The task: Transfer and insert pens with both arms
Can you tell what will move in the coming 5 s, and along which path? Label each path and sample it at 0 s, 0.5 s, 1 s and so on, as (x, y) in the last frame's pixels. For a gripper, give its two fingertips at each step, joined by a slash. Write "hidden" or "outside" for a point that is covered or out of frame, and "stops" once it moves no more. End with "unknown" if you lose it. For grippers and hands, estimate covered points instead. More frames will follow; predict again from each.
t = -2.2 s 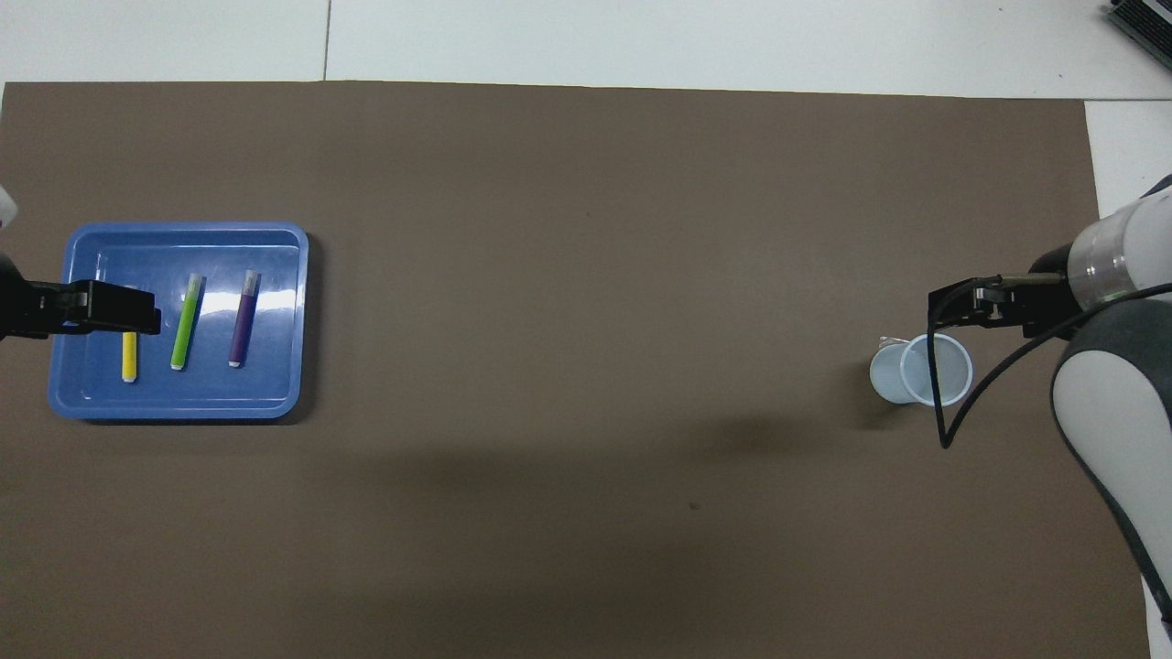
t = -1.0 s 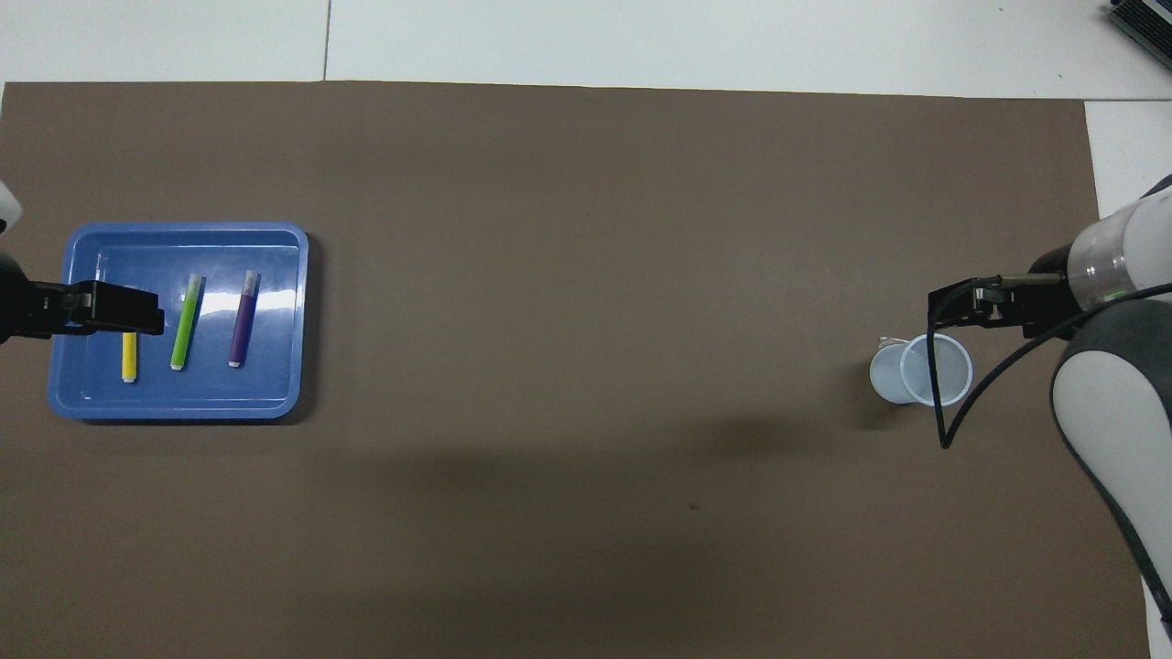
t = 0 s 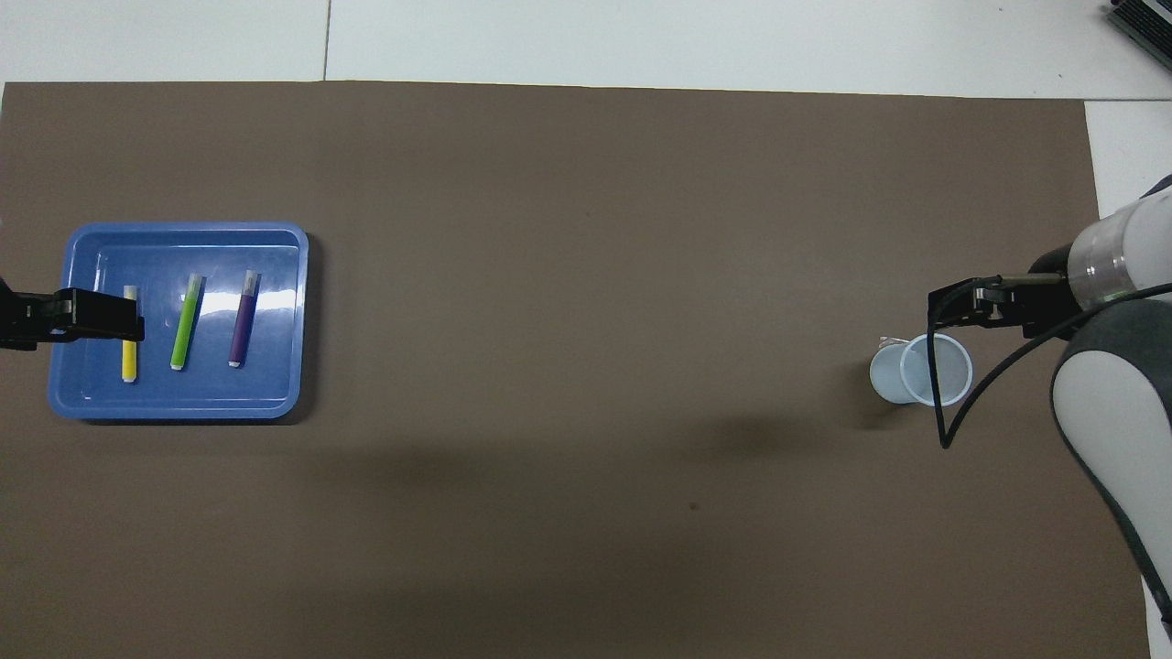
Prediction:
robot's left gripper: (132, 328)/(29, 337) (158, 329)/(63, 338) (170, 334)/(77, 342) (172, 334)/(79, 341) (160, 329)/(64, 336) (140, 324)/(39, 330) (137, 323)/(35, 330) (157, 330)/(60, 337) (198, 326)/(112, 327) (233, 310)/(156, 310) (250, 304)/(180, 304)
robot's right gripper: (1024, 327)/(935, 320) (1024, 327)/(935, 320) (1024, 327)/(935, 320) (1024, 327)/(935, 320) (1024, 326)/(934, 320) (1017, 326)/(927, 321) (996, 326)/(910, 320) (966, 309)/(883, 301) (886, 299)/(813, 277) (805, 296)/(745, 250) (713, 316)/(652, 273)

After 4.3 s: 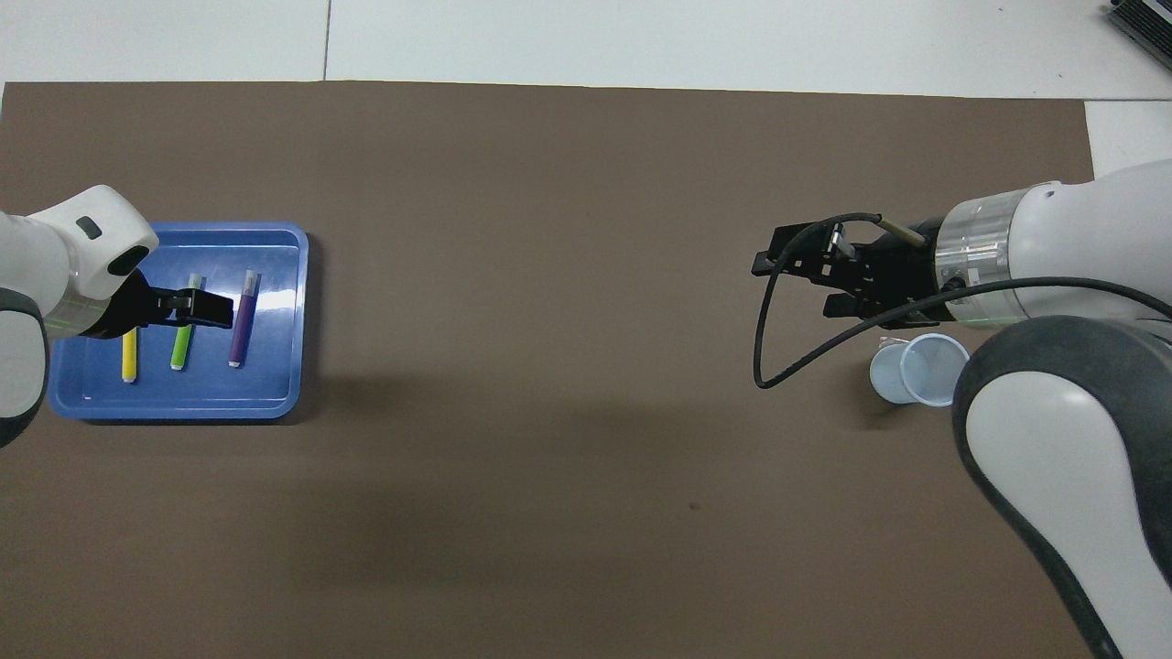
purple pen: (244, 318) (244, 318) (244, 318) (244, 318) (244, 318) (244, 318) (247, 318) (237, 322) (205, 315) (240, 323) (298, 319)
robot's left gripper: (224, 317)/(145, 317) (240, 308)/(168, 309) (265, 301)/(198, 301) (271, 300)/(212, 300) (270, 298)/(217, 297) (259, 297)/(234, 296) (253, 296)/(242, 296) (245, 299)/(234, 299) (214, 289)/(201, 289) (239, 294)/(226, 300) (294, 298)/(285, 309)
robot's right gripper: (823, 304)/(758, 266) (751, 297)/(695, 248) (685, 341)/(620, 304) (713, 346)/(644, 338) (702, 360)/(633, 356) (704, 358)/(635, 353) (706, 358)/(639, 352) (703, 356)/(636, 349) (720, 343)/(650, 348) (702, 344)/(638, 337) (699, 343)/(637, 331)

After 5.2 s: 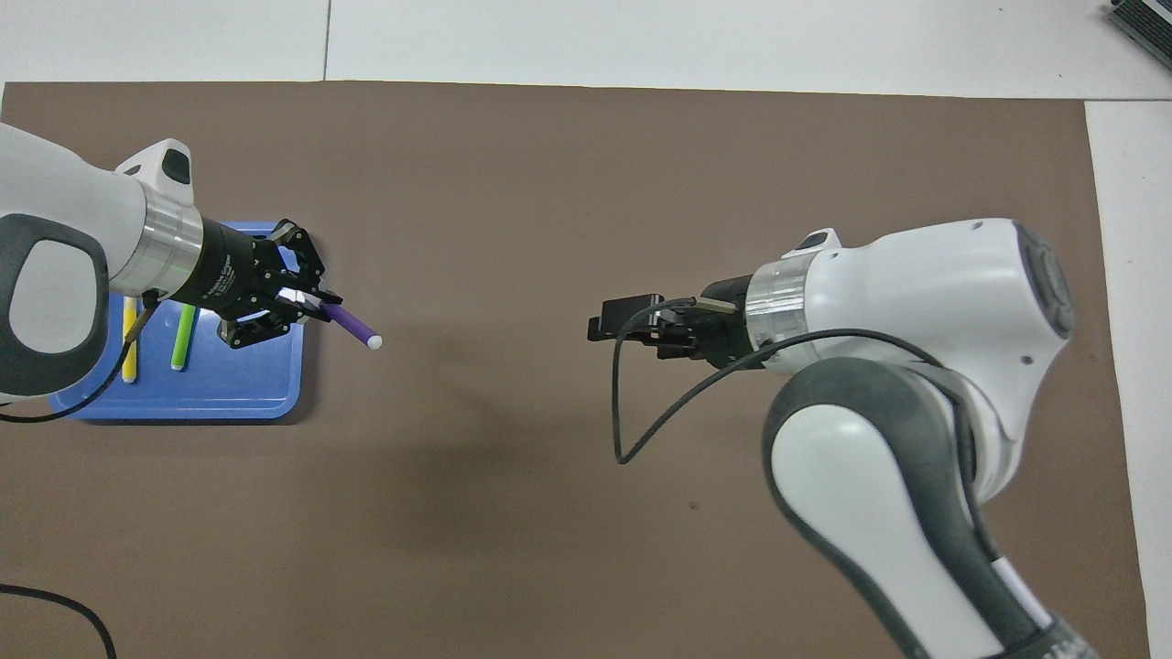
purple pen: (335, 313) (379, 318) (392, 324) (419, 326) (428, 331) (430, 331) (431, 332) (439, 334) (484, 334) (657, 358) hidden
robot's left gripper: (334, 298)/(326, 311) (378, 307)/(374, 321) (396, 314)/(393, 329) (414, 319)/(412, 335) (419, 322)/(416, 338) (418, 321)/(415, 337) (420, 323)/(417, 339) (420, 323)/(418, 339) (422, 294)/(404, 367) (381, 316)/(331, 383) (260, 331)/(192, 358)
robot's right gripper: (651, 349)/(586, 331) (530, 363)/(465, 322) (471, 365)/(410, 317) (455, 367)/(403, 331) (465, 342)/(418, 308) (458, 345)/(420, 318) (446, 334)/(429, 322) (445, 331)/(433, 323) (481, 328)/(470, 319) (656, 354)/(642, 352) (905, 350)/(892, 357)

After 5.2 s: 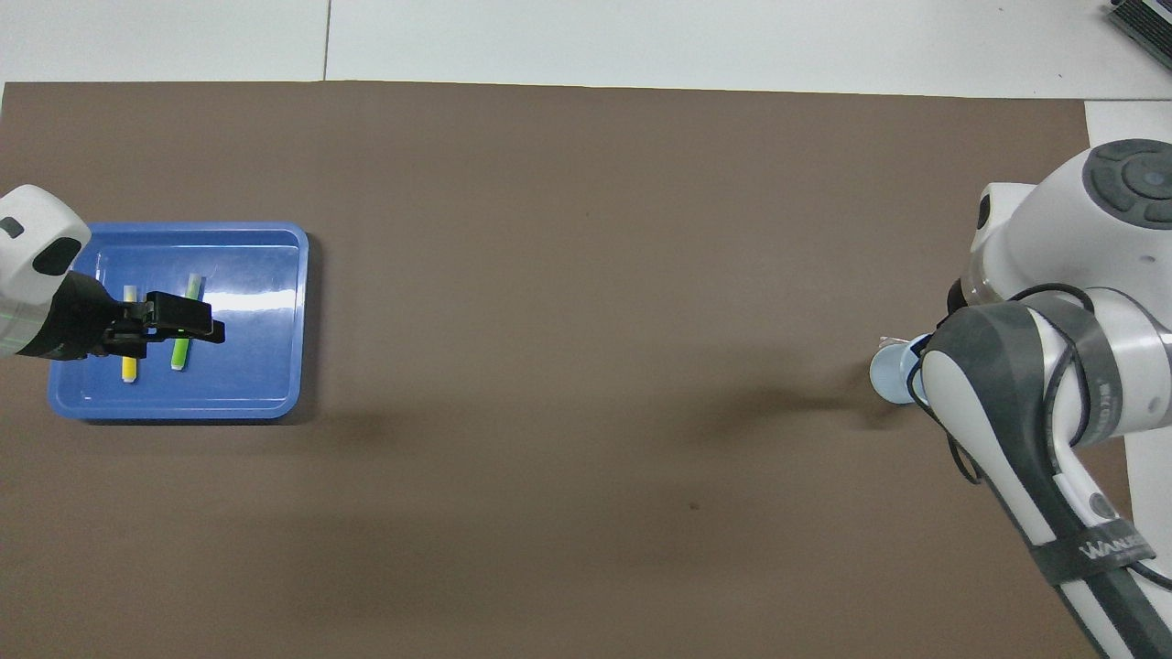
green pen: (187, 322) (187, 322) (187, 322) (187, 322) (187, 322) (187, 322) (187, 322) (187, 322) (188, 321) (195, 317) (223, 311)
robot's left gripper: (218, 332)/(145, 348) (172, 324)/(95, 316) (178, 304)/(106, 295) (192, 290)/(124, 283) (206, 286)/(141, 275) (209, 289)/(145, 278) (214, 300)/(157, 290) (206, 300)/(172, 294) (195, 297)/(184, 295) (203, 294)/(192, 294) (222, 280)/(211, 285)
robot's right gripper: (945, 340)/(933, 349) (947, 346)/(936, 354) (954, 352)/(927, 370) (1004, 342)/(942, 381) (1006, 366)/(933, 403) (903, 391)/(823, 396) (857, 388)/(782, 370) (847, 386)/(773, 367) (843, 388)/(769, 367) stops

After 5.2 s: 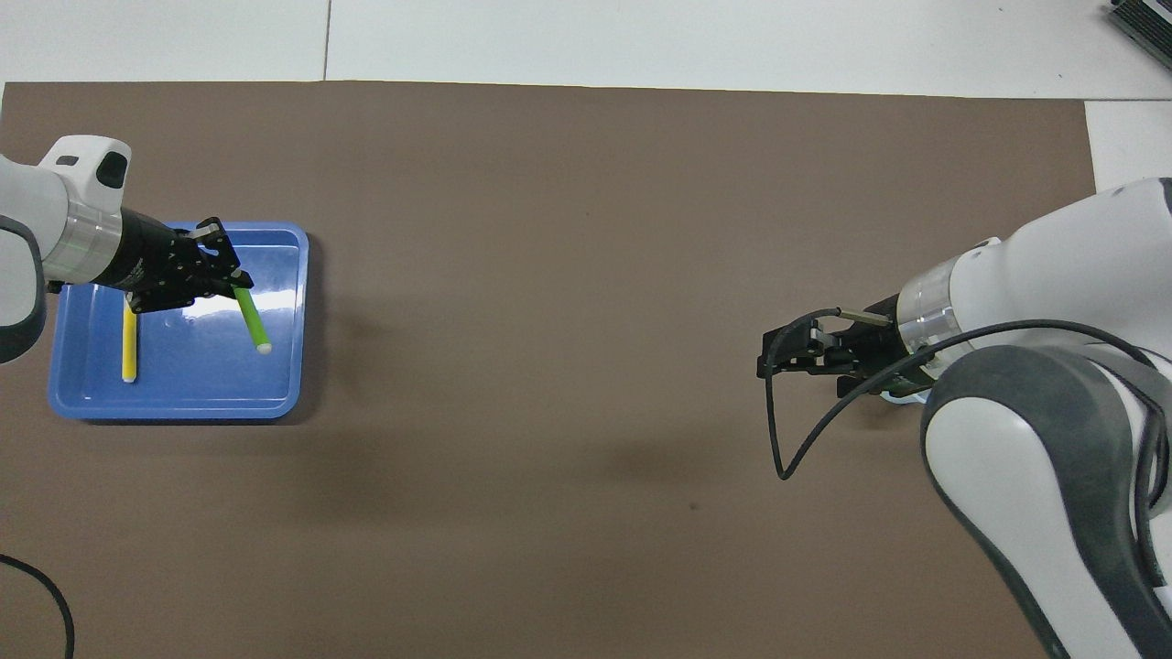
green pen: (247, 308) (318, 293) (396, 333) (439, 364) (447, 366) (447, 366) (447, 366) (450, 367) (457, 367) (485, 361) (583, 353)
robot's left gripper: (246, 280)/(236, 288) (319, 281)/(314, 294) (389, 323)/(386, 337) (424, 353)/(423, 368) (432, 357)/(431, 372) (432, 357)/(431, 372) (431, 357)/(431, 372) (432, 357)/(432, 372) (434, 358)/(434, 374) (431, 326)/(416, 403) (332, 327)/(289, 396)
robot's right gripper: (836, 387)/(762, 368) (782, 357)/(716, 331) (663, 331)/(599, 292) (557, 333)/(491, 295) (508, 364)/(445, 336) (491, 367)/(453, 351) (488, 367)/(457, 354) (484, 366)/(461, 356) (478, 363)/(464, 357) (490, 357)/(476, 351) (590, 345)/(575, 342)

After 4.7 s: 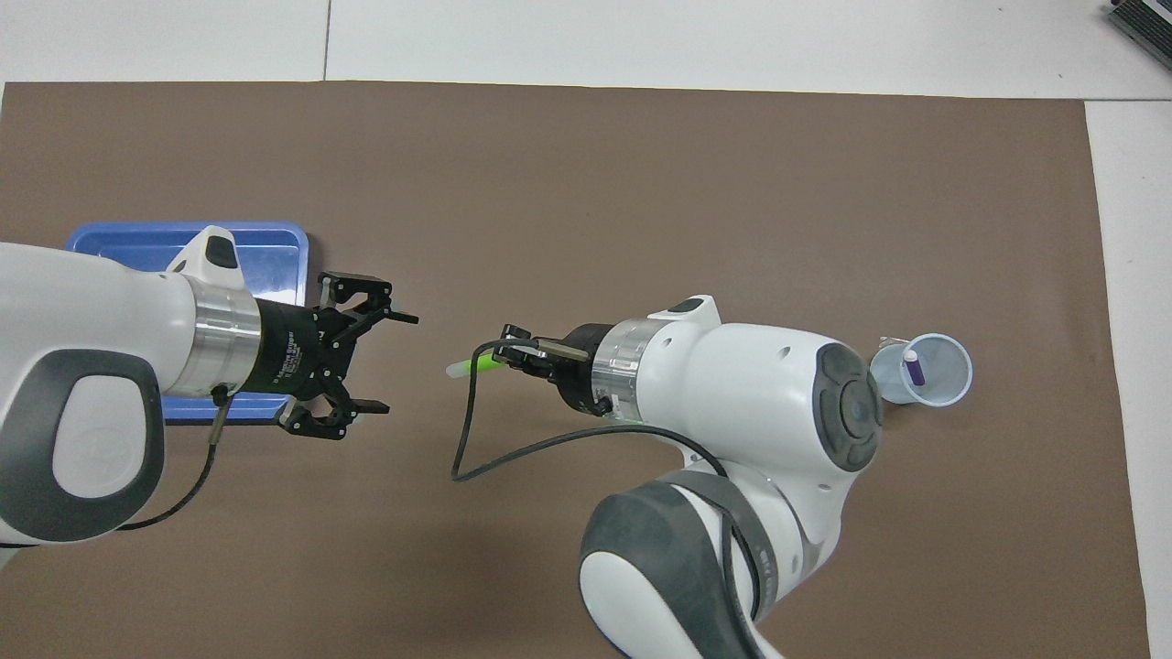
green pen: (496, 359) (629, 350) (809, 344) hidden hidden (920, 366) hidden hidden hidden hidden hidden
yellow pen: hidden hidden (130, 333) (130, 333) (130, 333) (130, 333) (130, 333) (130, 333) (127, 333) (129, 333) (180, 323)
robot's left gripper: (411, 319)/(386, 401) (293, 337)/(240, 393) (163, 367)/(88, 377) (115, 346)/(40, 341) (136, 329)/(67, 320) (150, 320)/(85, 312) (156, 317)/(98, 310) (154, 314)/(114, 309) (130, 311)/(117, 309) (130, 310)/(118, 309) (178, 299)/(166, 302)
robot's right gripper: (512, 357)/(498, 351) (640, 342)/(625, 340) (815, 333)/(801, 340) (950, 305)/(942, 319) (942, 327)/(930, 345) (985, 318)/(941, 383) (925, 344)/(871, 388) (813, 357)/(745, 362) (738, 352)/(667, 332) (715, 351)/(645, 321) (690, 352)/(628, 306)

